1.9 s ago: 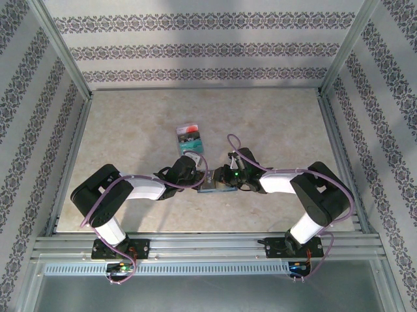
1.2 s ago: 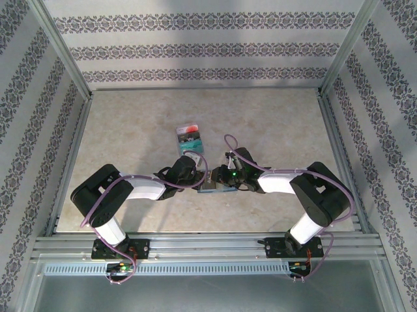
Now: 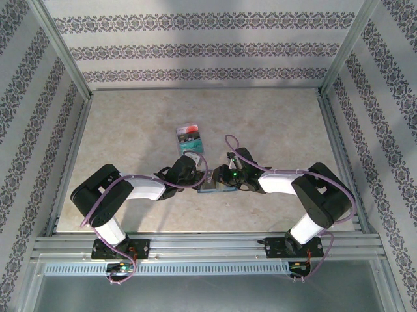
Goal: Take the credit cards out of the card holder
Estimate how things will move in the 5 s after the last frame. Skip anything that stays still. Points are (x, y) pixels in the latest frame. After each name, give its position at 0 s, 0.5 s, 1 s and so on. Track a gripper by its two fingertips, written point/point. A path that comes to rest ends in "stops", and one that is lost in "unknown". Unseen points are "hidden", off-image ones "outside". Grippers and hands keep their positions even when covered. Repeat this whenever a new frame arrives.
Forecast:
black VIP card: (208, 179) (208, 179) (207, 179) (206, 178) (206, 178) (207, 177) (212, 176) (216, 177) (220, 177) (218, 172) (213, 172)
robot's left gripper: (202, 175)/(204, 176) (202, 175)/(204, 176) (201, 175)/(204, 175) (201, 174)/(203, 175) (201, 174)/(203, 174) (201, 174)/(203, 174) (200, 174)/(203, 174) (200, 174)/(202, 175) (197, 175)/(203, 176) (195, 163)/(210, 169) (197, 155)/(209, 165)
robot's right gripper: (213, 176)/(217, 178) (212, 176)/(215, 177) (211, 176)/(214, 178) (209, 174)/(211, 176) (210, 173)/(212, 175) (212, 173)/(212, 174) (217, 173)/(217, 173) (223, 173)/(223, 173) (224, 174)/(225, 174) (223, 168)/(223, 168) (217, 169)/(218, 169)

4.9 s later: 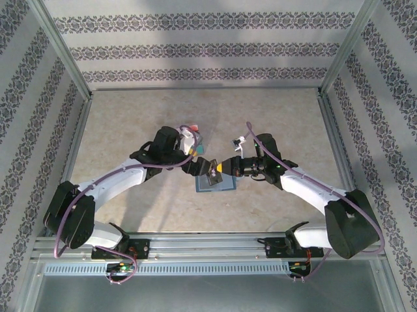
black VIP card: (214, 172) (212, 172) (211, 163) (211, 155) (211, 154) (211, 157) (210, 164) (207, 171) (204, 165) (196, 147) (188, 130)
robot's left gripper: (198, 154)/(211, 165) (206, 165)/(210, 170) (208, 169)/(208, 169) (206, 155)/(206, 155) (205, 151)/(205, 151) (199, 136)/(207, 146) (202, 143)/(206, 157) (208, 159)/(208, 169) (208, 168)/(208, 168) (193, 135)/(193, 135) (187, 123)/(187, 123)
robot's right gripper: (218, 168)/(218, 168) (216, 167)/(216, 167) (218, 162)/(223, 162) (213, 166)/(220, 165) (212, 157)/(212, 157) (218, 157)/(218, 157) (214, 172)/(214, 171) (214, 176)/(214, 175) (213, 176)/(215, 173) (222, 163)/(239, 156) (237, 152)/(258, 151)

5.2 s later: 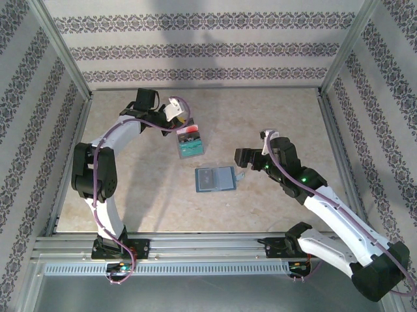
black VIP card: (184, 123) (188, 130) (189, 134) stops
robot's left gripper: (185, 122)/(185, 122) (187, 126)/(187, 126) (188, 132)/(188, 132) (189, 130)/(189, 133) (188, 127)/(190, 134) (161, 134)/(180, 143) (146, 147)/(167, 148) (143, 150)/(165, 150) (143, 150)/(165, 150) (148, 148)/(170, 150) (176, 161)/(193, 169)
robot's right gripper: (239, 151)/(261, 151) (242, 151)/(264, 152) (242, 152)/(264, 153) (241, 152)/(263, 154) (232, 161)/(254, 160) (215, 171)/(227, 168) (201, 179)/(210, 176) (200, 183)/(210, 179) (202, 181)/(207, 179) (208, 177)/(214, 175) (228, 178)/(235, 177)

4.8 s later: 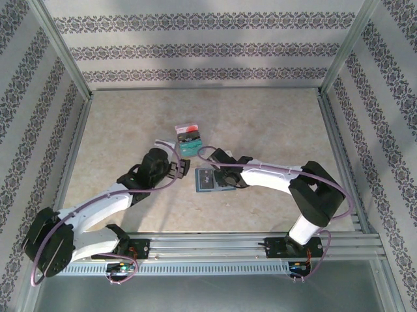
robot's left gripper: (166, 153)/(187, 160) (186, 171)/(198, 178) (197, 176)/(201, 177) (202, 175)/(203, 176) (203, 175)/(204, 175) (204, 175)/(204, 175) (203, 175)/(204, 175) (203, 175)/(203, 175) (202, 174)/(202, 174) stops
robot's right gripper: (222, 178)/(230, 176) (235, 173)/(242, 172) (219, 171)/(225, 172) (212, 177)/(216, 177) (211, 175)/(216, 175) (211, 175)/(215, 176) (211, 173)/(215, 174) (208, 173)/(211, 175) (209, 173)/(210, 174) (212, 173)/(213, 173) (215, 174)/(216, 174)

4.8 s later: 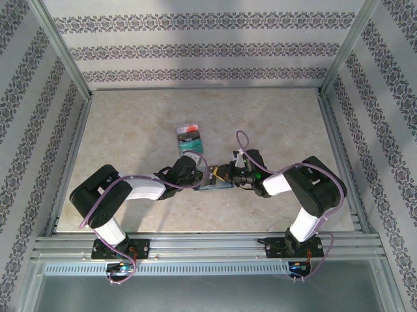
black VIP card: (210, 175) (214, 177) (219, 177) (218, 180) (217, 182) (217, 178) (218, 169) (218, 161) (218, 157) (217, 162) (216, 168)
robot's left gripper: (200, 174)/(202, 174) (198, 174)/(202, 175) (195, 167)/(208, 173) (201, 157)/(212, 168) (208, 166)/(211, 175) (212, 175)/(212, 175) (209, 166)/(209, 166) (208, 155)/(208, 155) (209, 155)/(209, 155) (207, 148)/(210, 152) (209, 145)/(213, 156)
robot's right gripper: (214, 172)/(215, 172) (218, 174)/(218, 174) (222, 174)/(222, 174) (219, 171)/(219, 171) (218, 178)/(218, 178) (219, 178)/(219, 178) (225, 173)/(232, 167) (226, 168)/(232, 166) (220, 159)/(222, 159) (222, 162)/(222, 162) (220, 171)/(220, 171)

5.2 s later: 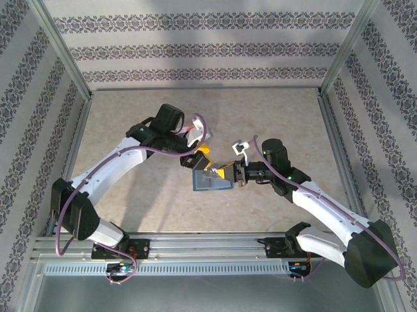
black VIP card: (215, 171) (212, 172) (211, 170) (202, 152) (192, 134) (191, 133) stops
robot's left gripper: (210, 153)/(212, 164) (212, 165)/(211, 172) (211, 171)/(211, 171) (198, 145)/(198, 145) (192, 131)/(192, 131) (189, 131)/(189, 132) (187, 133)/(187, 133) (188, 132)/(189, 136) (180, 123)/(187, 137) (154, 133)/(174, 141) (147, 141)/(168, 144)
robot's right gripper: (218, 172)/(218, 172) (214, 172)/(214, 172) (216, 172)/(219, 168) (226, 163)/(240, 157) (237, 157)/(255, 156) (239, 156)/(258, 157) (239, 156)/(258, 157) (237, 158)/(256, 159) (223, 167)/(238, 165) (202, 175)/(214, 171) (197, 182)/(210, 177)

